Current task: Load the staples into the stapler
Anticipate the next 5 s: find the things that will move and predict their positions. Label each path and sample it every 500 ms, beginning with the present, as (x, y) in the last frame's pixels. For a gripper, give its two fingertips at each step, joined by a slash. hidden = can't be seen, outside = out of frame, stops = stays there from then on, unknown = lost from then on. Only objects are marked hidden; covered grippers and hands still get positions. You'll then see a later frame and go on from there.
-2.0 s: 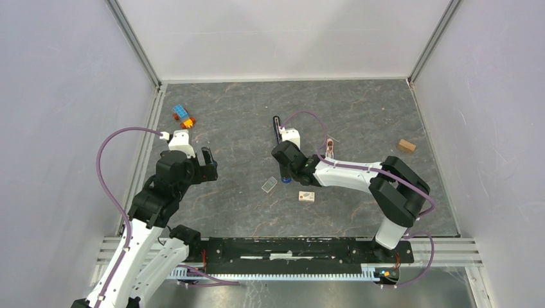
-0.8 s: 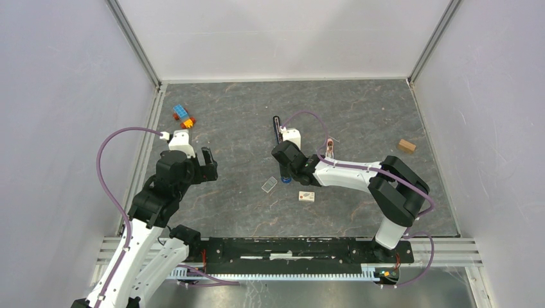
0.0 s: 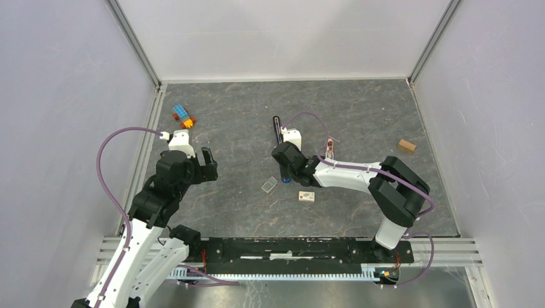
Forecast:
robot's left gripper: (190, 165)/(215, 163) (190, 165)/(215, 163) (190, 165)/(215, 163) (202, 169)/(225, 167) (224, 172)/(241, 167) (241, 159)/(255, 151) (250, 140)/(263, 132) (256, 133)/(266, 123) (256, 132)/(267, 122) (256, 132)/(265, 122) (247, 142)/(256, 130)
robot's right gripper: (285, 167)/(287, 166) (285, 167)/(288, 166) (284, 166)/(290, 165) (282, 167)/(289, 164) (287, 170)/(291, 168) (293, 171)/(295, 170) (296, 172)/(298, 170) (294, 173)/(299, 170) (282, 160)/(288, 155) (271, 151)/(278, 145) (270, 147)/(275, 142)

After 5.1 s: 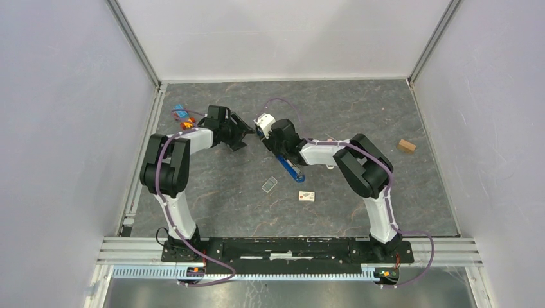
robot's left gripper: (246, 144)/(255, 132) (249, 143)/(258, 131) (250, 141)/(259, 129) (255, 136)/(260, 128) (256, 129)/(259, 125) (257, 124)/(261, 122) (257, 124)/(261, 123) (259, 123)/(264, 121) (263, 125)/(270, 124) (268, 127)/(275, 126) (273, 127)/(282, 127)
robot's right gripper: (269, 146)/(274, 141) (268, 145)/(271, 142) (267, 147)/(270, 144) (263, 146)/(266, 143) (270, 144)/(277, 136) (290, 157)/(298, 148) (293, 161)/(297, 156) (291, 162)/(293, 160) (289, 164)/(291, 162) stops

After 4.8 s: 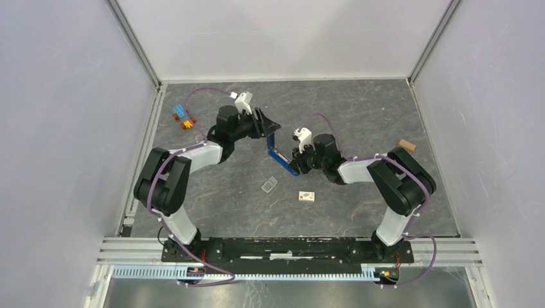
blue and black stapler: (279, 156) (280, 157) (287, 164) (289, 167) (290, 168) (291, 168) (287, 167) (290, 167) (295, 168) (299, 170) (301, 171)
robot's left gripper: (273, 127)/(281, 127) (273, 130)/(282, 130) (281, 136)/(289, 137) (282, 139)/(291, 140) (286, 144)/(296, 146) (278, 144)/(289, 146) (272, 152)/(283, 152) (266, 156)/(278, 156) (268, 155)/(280, 154) (270, 152)/(282, 151) (273, 154)/(284, 153)
robot's right gripper: (288, 166)/(290, 164) (287, 166)/(290, 163) (285, 166)/(288, 164) (286, 166)/(288, 164) (285, 167)/(287, 165) (285, 167)/(287, 165) (287, 168)/(291, 166) (297, 169)/(301, 167) (301, 172)/(306, 168) (314, 174)/(321, 171) (319, 171)/(327, 168)

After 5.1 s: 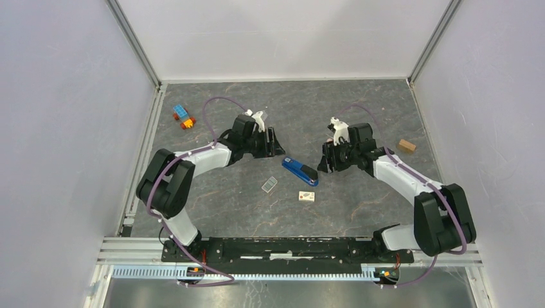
blue and black stapler: (301, 171) (301, 172) (300, 173) (300, 171) (300, 170) (300, 170) (290, 161) (283, 154) stops
robot's left gripper: (274, 154)/(285, 153) (279, 159)/(289, 158) (281, 161)/(289, 160) (282, 160)/(290, 158) (254, 130)/(268, 128) (226, 157)/(247, 157) (216, 164)/(238, 167) (214, 164)/(237, 167) (206, 162)/(230, 164) (198, 162)/(223, 163) (198, 162)/(222, 163)
robot's right gripper: (318, 168)/(327, 165) (315, 167)/(322, 164) (312, 180)/(317, 178) (311, 179)/(315, 177) (314, 172)/(323, 167) (307, 174)/(317, 166) (298, 169)/(302, 165) (283, 154)/(290, 150) (279, 155)/(288, 148) (263, 178)/(270, 171) (266, 185)/(271, 179)

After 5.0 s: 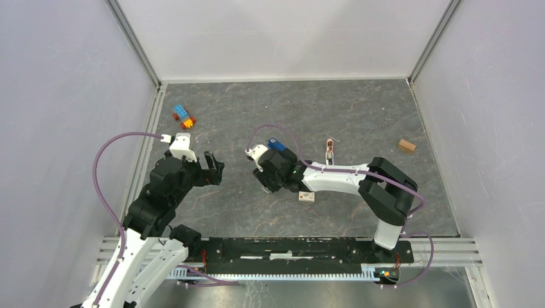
robot's left gripper: (198, 162)/(222, 163) (198, 162)/(222, 163) (198, 162)/(222, 163) (198, 162)/(222, 163) (207, 166)/(230, 165) (229, 187)/(244, 181) (237, 196)/(248, 188) (241, 195)/(250, 188) (244, 194)/(253, 187) stops

